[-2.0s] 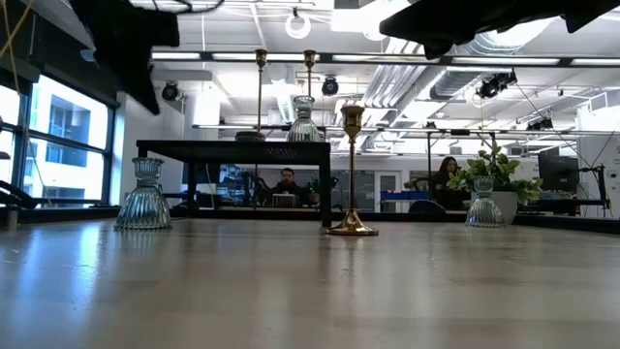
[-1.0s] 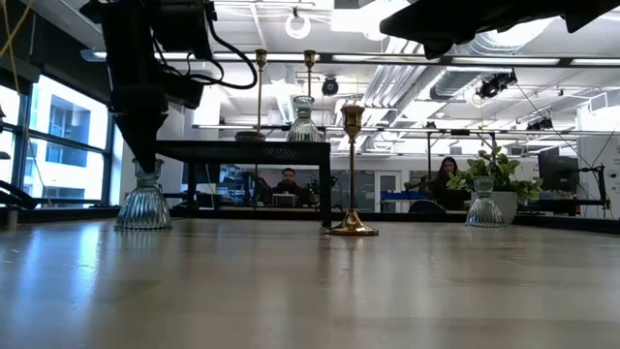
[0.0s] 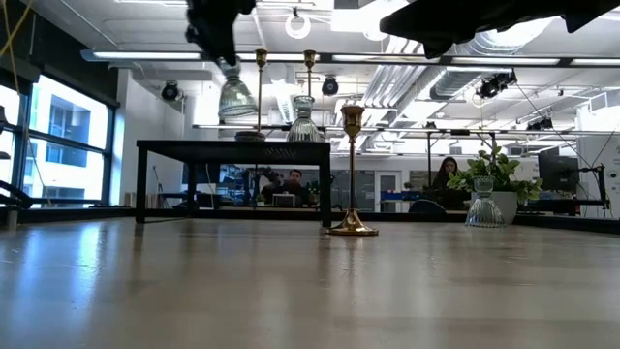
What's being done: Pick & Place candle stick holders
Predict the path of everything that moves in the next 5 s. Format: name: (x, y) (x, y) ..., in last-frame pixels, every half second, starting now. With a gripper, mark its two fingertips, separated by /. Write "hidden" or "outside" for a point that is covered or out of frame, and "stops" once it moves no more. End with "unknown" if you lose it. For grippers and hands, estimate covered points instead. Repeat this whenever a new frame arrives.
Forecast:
ribbed glass candle holder: (235, 90) (248, 113) (251, 114) (250, 116) stops
robot's left gripper: (227, 73)/(233, 67) (241, 97)/(247, 94) (244, 99)/(250, 96) (244, 103)/(250, 101) (243, 106)/(249, 104) (242, 106)/(249, 104) (242, 106)/(250, 104) (235, 81)/(241, 78) (226, 49)/(226, 48) (214, 83)/(214, 83) (227, 96)/(226, 96)
robot's right gripper: (379, 26)/(379, 26) (380, 25)/(379, 25) (380, 25)/(379, 25) (380, 25)/(379, 25) (380, 25)/(379, 25) (380, 25)/(379, 25) (380, 25)/(379, 25) (380, 26)/(380, 26) (406, 89)/(406, 89) (386, 195)/(392, 198) (333, 195)/(343, 197)

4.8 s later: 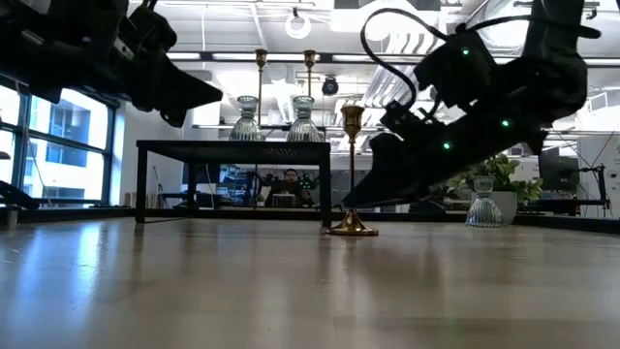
brass candlestick: (353, 172) (351, 171) (305, 110) (288, 85) (280, 83) (235, 68) (190, 53) (194, 77) (205, 101) (212, 118) (213, 119)
robot's left gripper: (220, 93)/(219, 93) (244, 109)/(244, 108) (278, 87)/(274, 67) (311, 75)/(307, 51) (317, 58)/(317, 54) (290, 47)/(289, 45) (215, 30)/(216, 28) (208, 65)/(210, 64) (222, 96)/(223, 96) (225, 109)/(226, 109) (225, 111)/(229, 110)
robot's right gripper: (345, 204)/(358, 207) (336, 191)/(337, 191) (284, 135)/(285, 136) (271, 118)/(272, 119) (270, 118)/(273, 122) (284, 146)/(299, 149) (293, 159)/(297, 160) (292, 163)/(292, 163) stops

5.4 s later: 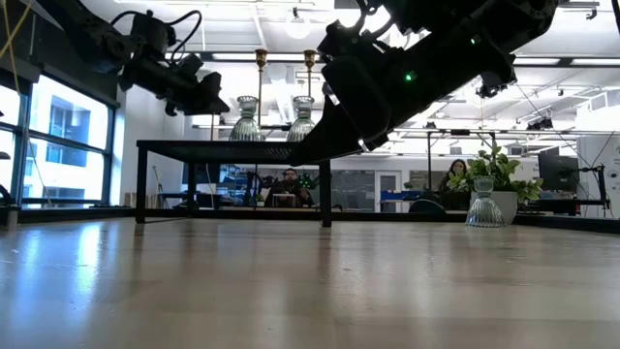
small patterned candle cup: hidden hidden hidden hidden hidden hidden hidden hidden hidden (395, 147) (245, 189)
robot's left gripper: (222, 111)/(230, 109) (200, 117)/(209, 115) (199, 85)/(199, 84) (177, 85)/(177, 84) (177, 84)/(176, 84) (176, 87)/(176, 87) (176, 90)/(175, 90) stops
robot's right gripper: (291, 161)/(292, 161) (292, 162)/(292, 162) (292, 135)/(292, 135) (500, 78)/(500, 78) outside outside outside outside outside (398, 160)/(404, 171) (236, 202)/(253, 198)

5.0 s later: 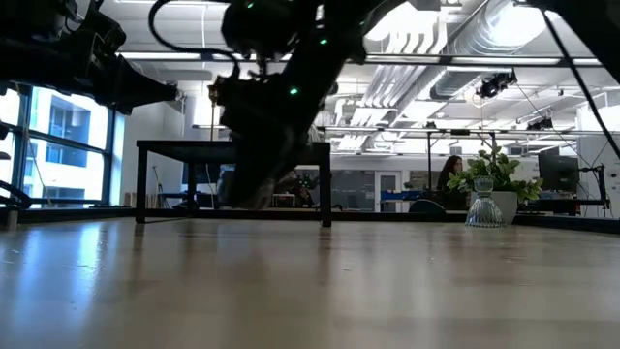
small patterned candle cup: (245, 189) (238, 213) (236, 215) (236, 215) (236, 215) (236, 215) (236, 215) (237, 215) (239, 216) (191, 141) (186, 97)
robot's left gripper: (175, 93)/(175, 93) (175, 93)/(175, 93) (172, 109)/(172, 109) (168, 155)/(168, 155) (189, 161)/(186, 157) (231, 186)/(231, 186) (238, 198)/(243, 197) (242, 212)/(248, 219) (245, 210)/(249, 215) (203, 138)/(204, 131) (193, 96)/(207, 92)
robot's right gripper: (236, 202)/(253, 198) (230, 229)/(248, 220) (234, 184)/(251, 176) (300, 141)/(303, 143) (350, 103)/(351, 104) (353, 110)/(353, 110) stops

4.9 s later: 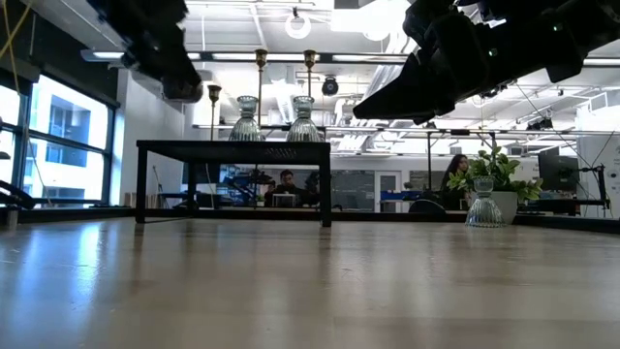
small patterned candle cup: (182, 88) (200, 132) (203, 139) stops
robot's left gripper: (186, 88)/(198, 83) (197, 131)/(214, 129) (200, 138)/(218, 137) (199, 137)/(217, 137) (204, 142)/(222, 142) (203, 142)/(221, 142) (200, 144)/(221, 143) (191, 119)/(211, 114) (197, 77)/(195, 70) (199, 82)/(199, 81) (200, 80)/(200, 79)
robot's right gripper: (355, 113)/(355, 113) (355, 114)/(355, 114) (355, 114)/(355, 114) (355, 114)/(355, 114) (355, 113)/(355, 114) (355, 113)/(355, 113) (355, 113)/(355, 113) (355, 113)/(355, 113) (371, 123)/(371, 123) (466, 170)/(467, 171) (483, 192)/(506, 196)

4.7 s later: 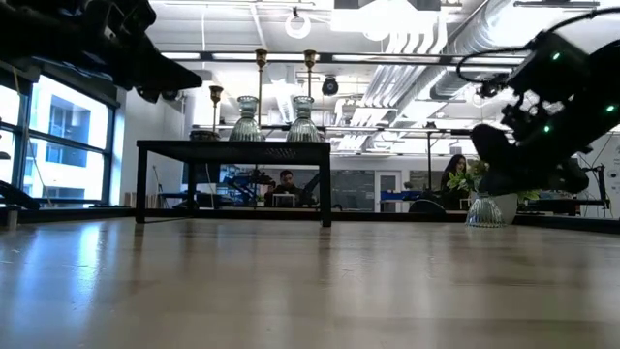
ribbed glass candle holder: (484, 202) (480, 201) (475, 201) (464, 193) (442, 174) (349, 177) (252, 190) (228, 194) stops
robot's left gripper: (200, 80)/(200, 80) (200, 80)/(200, 79) (200, 81)/(199, 81) (200, 81)/(199, 81) (200, 81)/(199, 81) (200, 80)/(200, 80) (200, 82)/(200, 82) (200, 86)/(199, 85) (205, 120)/(205, 119) (223, 154)/(223, 144) (235, 171)/(239, 166)
robot's right gripper: (479, 190)/(488, 193) (481, 186)/(506, 189) (467, 194)/(487, 196) (460, 190)/(468, 191) (432, 175)/(437, 179) (343, 151)/(349, 155) (228, 180)/(237, 182) (219, 189)/(232, 192) (247, 151)/(261, 155) (317, 130)/(317, 131) (317, 120)/(317, 121)

